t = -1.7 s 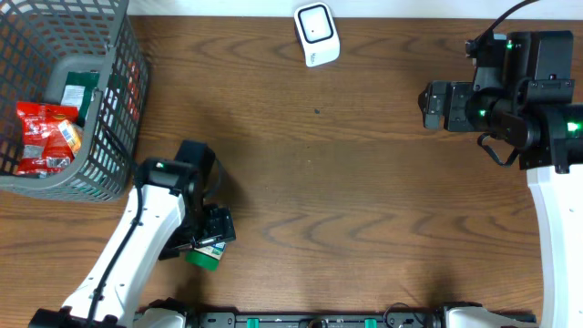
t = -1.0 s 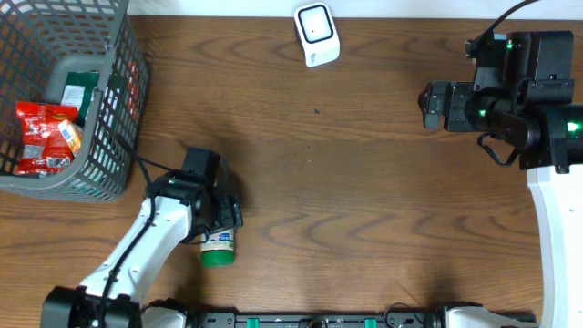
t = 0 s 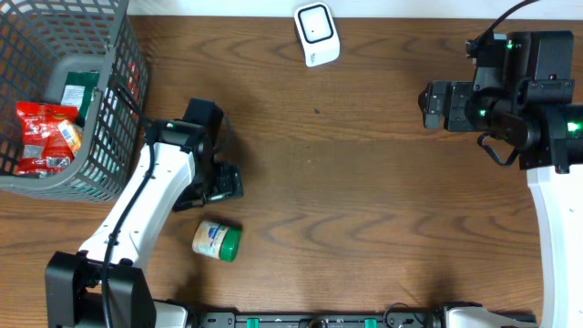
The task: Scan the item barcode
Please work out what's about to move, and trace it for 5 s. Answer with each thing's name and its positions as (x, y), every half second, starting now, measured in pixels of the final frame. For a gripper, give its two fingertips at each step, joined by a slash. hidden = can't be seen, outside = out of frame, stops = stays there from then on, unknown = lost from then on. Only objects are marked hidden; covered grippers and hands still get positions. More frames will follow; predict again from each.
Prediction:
white jar with green lid: (217, 241) (216, 243) (214, 241) (216, 241) (216, 241) (219, 234) (221, 230) (223, 230) (224, 230) (223, 232) (222, 234)
robot's left gripper: (191, 206)/(232, 198) (184, 227)/(225, 217) (184, 236)/(221, 214) (190, 270)/(212, 230) (194, 267)/(208, 226) (193, 266)/(205, 226) (194, 227)/(214, 190) (187, 191)/(211, 155) (208, 203)/(250, 194) (207, 220)/(250, 214) (207, 225)/(250, 217)

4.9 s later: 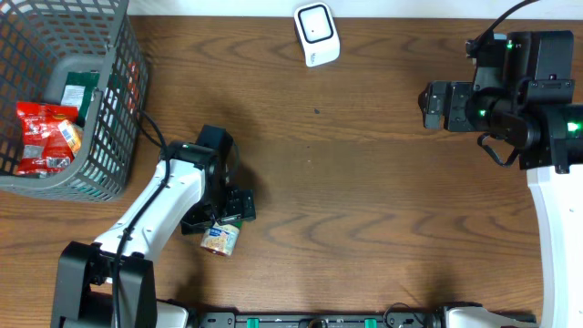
white jar with green lid: (222, 234) (221, 235) (222, 234) (221, 235) (220, 235) (226, 195) (258, 146) (273, 141) (305, 146) (329, 155) (336, 163)
robot's left gripper: (205, 231)/(249, 221) (201, 215)/(244, 207) (196, 225)/(237, 215) (199, 223)/(234, 214) (202, 227)/(231, 219) (207, 187)/(235, 181) (245, 120)/(275, 122) (255, 128)/(283, 130) (289, 121)/(315, 130) (328, 135)/(349, 152) (330, 142)/(351, 159)

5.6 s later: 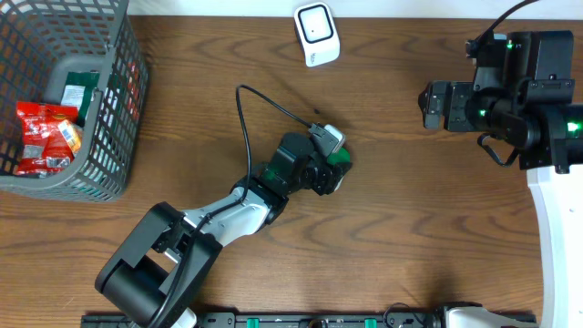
white jar with green lid: (333, 169) (331, 171) (331, 171) (331, 171) (331, 171) (331, 171) (331, 171) (330, 171) (329, 171) (331, 163) (327, 139)
robot's left gripper: (328, 146)/(349, 163) (326, 144)/(351, 165) (331, 126)/(357, 148) (244, 152)/(289, 163) (165, 184)/(212, 172) (168, 196)/(213, 185) stops
robot's right gripper: (421, 98)/(474, 99) (421, 98)/(474, 99) (421, 98)/(474, 99) (422, 98)/(474, 99) (419, 92)/(471, 95) (352, 121)/(387, 118) (314, 158)/(345, 149) (316, 168)/(347, 161) (314, 174)/(342, 168) (322, 163)/(345, 158) (317, 137)/(340, 133)

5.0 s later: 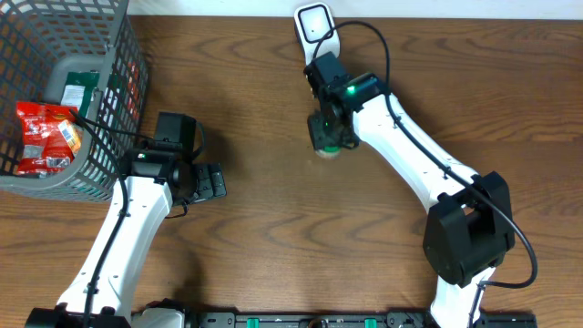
white jar with green lid: (327, 139) hidden hidden hidden (319, 149) stops
robot's left gripper: (170, 198)/(214, 187) (170, 198)/(215, 187) (170, 198)/(215, 187) (170, 198)/(215, 187) (170, 198)/(215, 187) (171, 191)/(215, 180) (200, 173)/(217, 167) (43, 62)/(79, 36) outside/(21, 87) (45, 147)/(75, 120) (63, 151)/(85, 131)
robot's right gripper: (317, 137)/(340, 133) (304, 118)/(326, 114) (309, 165)/(334, 157) (298, 159)/(340, 145) (302, 120)/(348, 109) (373, 95)/(421, 98) (394, 92)/(441, 99) stops

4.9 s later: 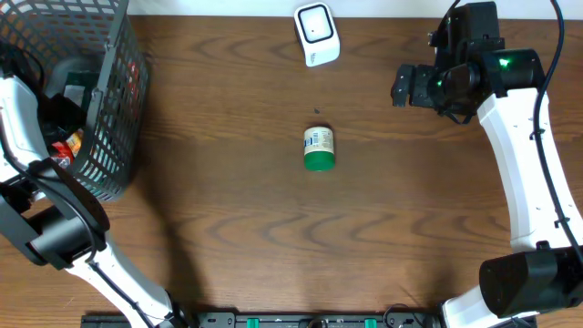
small orange box: (71, 137) (70, 133) (74, 113) (118, 92) (181, 101) (258, 128) (288, 142) (289, 141) (290, 145) stops
robot's left gripper: (62, 151)/(85, 130) (72, 150)/(86, 138) (38, 114)/(47, 106) (58, 92)/(71, 84) (208, 117)/(221, 114) (275, 135)/(286, 135) (279, 144)/(289, 144) (281, 141)/(291, 141) (283, 145)/(293, 145) (277, 150)/(301, 150) (264, 125)/(291, 123)

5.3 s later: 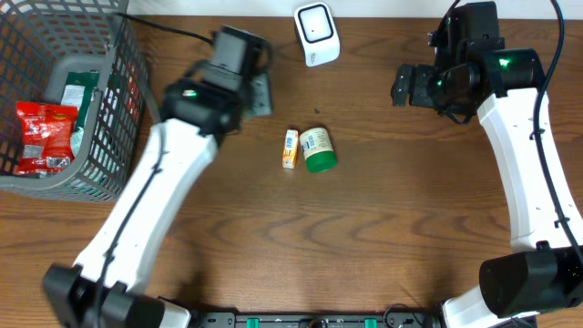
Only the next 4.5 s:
pale teal packet: (78, 143) (78, 143) (78, 143) (78, 143) hidden hidden (97, 109) (179, 123) (246, 147) (248, 149)
robot's left gripper: (229, 91)/(259, 88) (28, 60)/(68, 38) (3, 133)/(40, 103) (64, 156)/(97, 129) (87, 162)/(110, 143) (85, 141)/(90, 137) (47, 99)/(56, 91) (202, 111)/(211, 109) (241, 145)/(249, 144) (233, 134)/(255, 130)

